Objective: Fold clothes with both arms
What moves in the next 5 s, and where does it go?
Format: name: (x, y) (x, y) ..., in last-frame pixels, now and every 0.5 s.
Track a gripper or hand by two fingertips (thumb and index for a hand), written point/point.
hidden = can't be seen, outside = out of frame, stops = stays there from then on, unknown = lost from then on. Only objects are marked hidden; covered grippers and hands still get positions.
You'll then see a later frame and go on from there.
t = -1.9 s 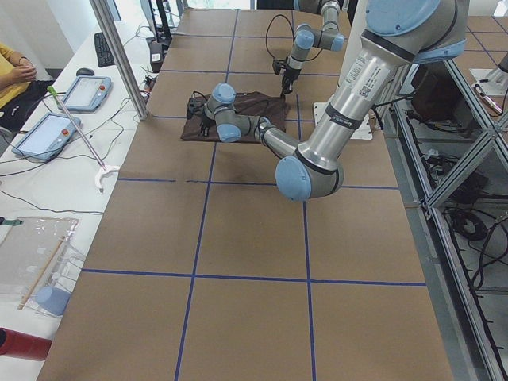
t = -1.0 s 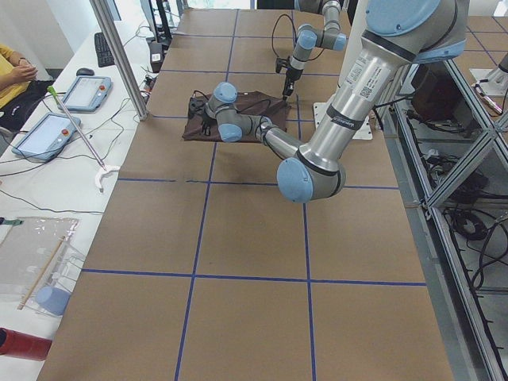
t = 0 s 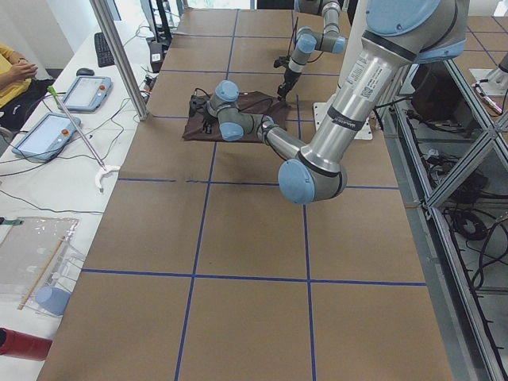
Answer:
robot's left gripper: (203, 132)/(204, 123) (203, 132)/(204, 123) (204, 132)/(205, 122) (204, 130)/(205, 120) (206, 131)/(207, 121) (232, 127)/(231, 117) (271, 130)/(269, 121) (284, 139)/(281, 131) (284, 141)/(281, 133) stops

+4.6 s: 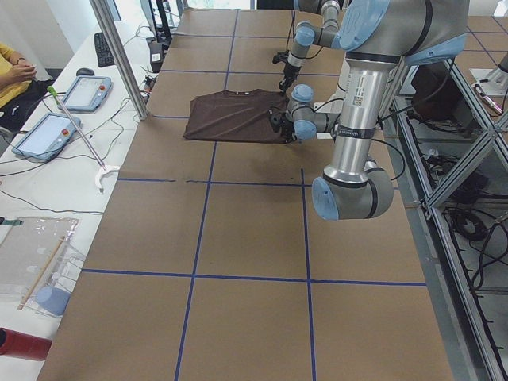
dark brown T-shirt: (237, 117) (241, 117) (245, 118) (248, 118) (244, 118) (240, 118) (234, 120) (230, 120) stops
robot's left gripper: (285, 142)/(282, 135) (286, 142)/(284, 137) (289, 130)/(289, 130) (298, 118)/(298, 117) (292, 109)/(292, 109) (263, 112)/(263, 112) (231, 117)/(231, 117) (197, 136)/(197, 134) (189, 136)/(189, 122) (189, 147)/(194, 130) (185, 190)/(198, 172)
robot's right gripper: (283, 95)/(283, 95) (283, 95)/(283, 95) (283, 93)/(283, 93) (287, 81)/(287, 81) (286, 75)/(286, 75) (262, 76)/(263, 76) (237, 84)/(237, 84) (204, 95)/(206, 95) (188, 85)/(201, 83) (204, 65)/(213, 62) (228, 31)/(232, 25)

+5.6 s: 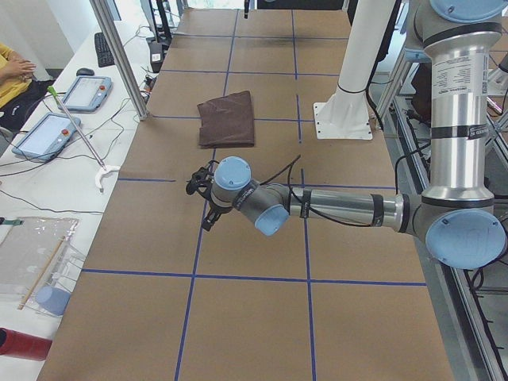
seated person's hand: (28, 61)/(36, 66) (24, 61)/(31, 66) (21, 60)/(27, 66) (16, 59)/(23, 65) (12, 58)/(19, 65) (16, 61)/(22, 67) (22, 64)/(28, 70) (27, 67)/(33, 72) stops
robot's left gripper: (209, 225)/(224, 204) (215, 242)/(227, 218) (221, 244)/(231, 218) (225, 262)/(233, 234) (224, 278)/(233, 250) (219, 274)/(230, 246) (222, 270)/(232, 243) (228, 274)/(237, 246) (230, 275)/(238, 247) stops
robot's right gripper: (248, 18)/(248, 12) (255, 16)/(254, 10) (254, 6)/(253, 0) (253, 3)/outside (253, 5)/outside (252, 7)/(250, 1) (252, 8)/(250, 2) stops

